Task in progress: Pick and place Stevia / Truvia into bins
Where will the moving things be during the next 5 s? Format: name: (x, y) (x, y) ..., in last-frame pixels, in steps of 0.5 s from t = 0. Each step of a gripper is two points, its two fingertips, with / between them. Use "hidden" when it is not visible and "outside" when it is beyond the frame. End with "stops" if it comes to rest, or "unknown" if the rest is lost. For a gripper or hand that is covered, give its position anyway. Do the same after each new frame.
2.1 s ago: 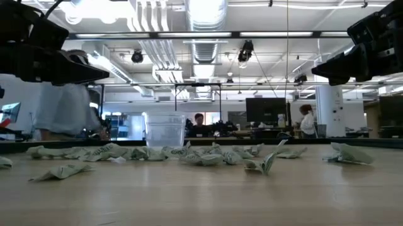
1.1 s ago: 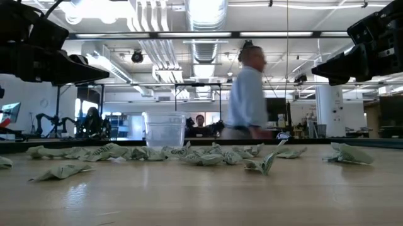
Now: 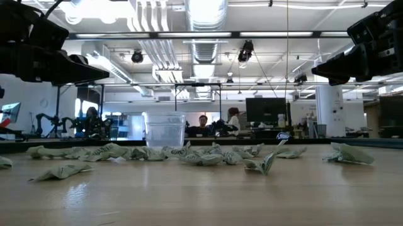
robot's left gripper: (107, 83)/(102, 83) (107, 83)/(102, 83) (107, 83)/(102, 83) (109, 70)/(105, 68) (111, 55)/(107, 52) (110, 57)/(106, 53) (103, 83)/(96, 81) (102, 118)/(95, 117) (94, 137)/(86, 137) (87, 142)/(79, 143) (81, 149)/(73, 151)
robot's right gripper: (317, 70)/(313, 72) (317, 70)/(313, 72) (317, 70)/(313, 72) (314, 48)/(310, 53) (314, 49)/(310, 52) (313, 43)/(309, 46) (312, 42)/(309, 44) stops

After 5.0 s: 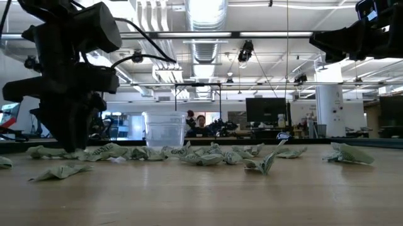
small green sweetener packet: (77, 154) (89, 145) (137, 107) (157, 103) (159, 126) (161, 145) stops
green sweetener packet: (59, 152) (55, 152) (54, 154) (54, 154) (54, 154) (54, 154) (53, 154) (62, 147) (115, 116) (159, 95) (160, 108)
green sweetener packet: (40, 152) (32, 152) (28, 152) stops
robot's left gripper: (81, 149)/(73, 151) (86, 142)/(86, 142) (143, 93)/(143, 93) (156, 99)/(156, 99) (158, 97)/(158, 101) (108, 113)/(102, 113) (70, 141)/(61, 144) (63, 154)/(58, 156) (126, 98)/(126, 99) (162, 92)/(162, 93) (164, 101)/(164, 103)
robot's right gripper: (313, 39)/(310, 41) (313, 39)/(309, 41) (313, 39)/(309, 42) (313, 39)/(309, 41) (310, 46)/(306, 48) (300, 54)/(297, 55) (296, 60)/(293, 62) (291, 66)/(287, 68) stops

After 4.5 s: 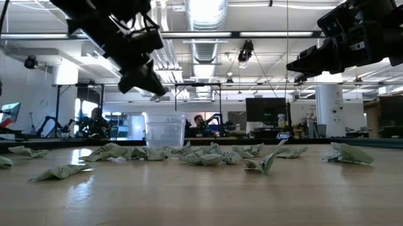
green sweetener packet: (159, 95) (160, 108) (162, 132) (162, 141) stops
green sweetener packet: (254, 150) (254, 150) (254, 150) (254, 150) (254, 149) (250, 132) (210, 101) (173, 98) (165, 126) (165, 141) (165, 141)
robot's left gripper: (162, 92)/(162, 93) (164, 101)/(164, 103) (166, 95)/(165, 100) (160, 94)/(159, 98) (159, 89)/(158, 92) (159, 82)/(157, 86) (142, 83)/(140, 86) (134, 87)/(132, 89) stops
robot's right gripper: (290, 66)/(287, 68) (290, 66)/(287, 68) (277, 88)/(273, 89) (258, 138)/(254, 137) (263, 153)/(259, 152) (259, 143)/(259, 143) (203, 87)/(203, 87) (176, 107)/(176, 107) (174, 109)/(174, 107) (192, 97)/(189, 95) (211, 131)/(206, 129)

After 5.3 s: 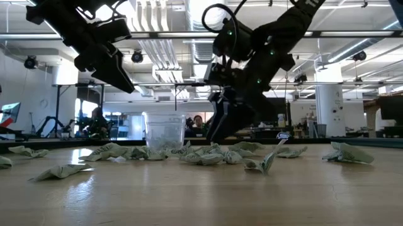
green sweetener packet: (210, 150) (208, 149) (203, 140) (185, 101) (174, 97) (166, 131) (167, 141) stops
green sweetener packet: (103, 152) (103, 152) (103, 152) (103, 152) (103, 152) (103, 152) (103, 152) (103, 152) (102, 153) (111, 141) (135, 116)
robot's left gripper: (133, 88)/(132, 90) (133, 88)/(131, 90) (132, 89)/(131, 91) (132, 89)/(131, 91) (133, 88)/(131, 90) (132, 90)/(130, 92) (126, 109)/(123, 110) (111, 138)/(104, 139) (110, 151)/(104, 154) (115, 134)/(115, 134) (146, 89)/(146, 89)
robot's right gripper: (213, 141)/(209, 139) (214, 152)/(211, 149) (215, 147)/(215, 147) (188, 100)/(188, 100) (174, 93)/(174, 93) (168, 105)/(169, 103) (200, 96)/(195, 96) (240, 116)/(233, 117) (253, 99)/(246, 100) (253, 96)/(248, 97) (253, 116)/(248, 116)

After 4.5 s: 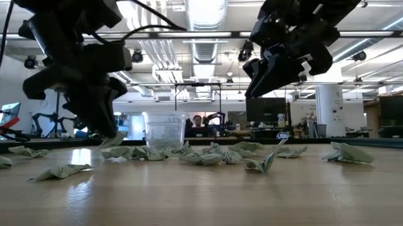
green sweetener packet: (246, 148) (246, 148) (246, 148) (246, 148) (245, 145) (231, 134) (200, 116) (169, 98) (164, 129) (165, 138) (165, 138)
green sweetener packet: (111, 141) (135, 116) (158, 92) (158, 131) (159, 139) stops
robot's left gripper: (115, 134)/(115, 134) (146, 89)/(146, 89) (158, 88)/(158, 88) (161, 92)/(161, 96) (161, 86)/(162, 90) (152, 85)/(152, 90) (124, 103)/(123, 105) (105, 122)/(103, 125) (100, 124)/(97, 126) (64, 133)/(65, 136) (40, 146)/(41, 149)
robot's right gripper: (253, 96)/(248, 97) (253, 116)/(248, 116) (247, 131)/(238, 131) (252, 135)/(241, 135) (253, 151)/(245, 149) (243, 140)/(243, 139) (206, 85)/(206, 85) (171, 91)/(171, 91) (166, 104)/(167, 103) (199, 93)/(197, 92) (238, 88)/(234, 88)

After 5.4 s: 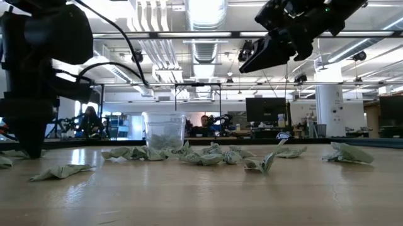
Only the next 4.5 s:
green sweetener packet: (25, 153) (92, 119) (137, 103) (147, 117) (157, 131) (161, 136) stops
green sweetener packet: (281, 151) (281, 151) (281, 151) (281, 151) (281, 151) (270, 143) (251, 131) (233, 119) (201, 79) (180, 80)
robot's left gripper: (37, 153)/(36, 156) (93, 133)/(93, 133) (155, 90)/(155, 91) (161, 104)/(162, 107) (162, 102)/(163, 107) (162, 103)/(163, 107) (162, 103)/(162, 108) (161, 103)/(162, 108) (140, 87)/(141, 91) (124, 96)/(123, 98)
robot's right gripper: (244, 71)/(241, 72) (245, 75)/(241, 75) (245, 76)/(242, 76) (252, 80)/(247, 82) (275, 130)/(269, 132) (281, 153)/(275, 154) (274, 153)/(274, 153) (236, 127)/(236, 127) (194, 72)/(194, 72) (180, 73)/(180, 73)

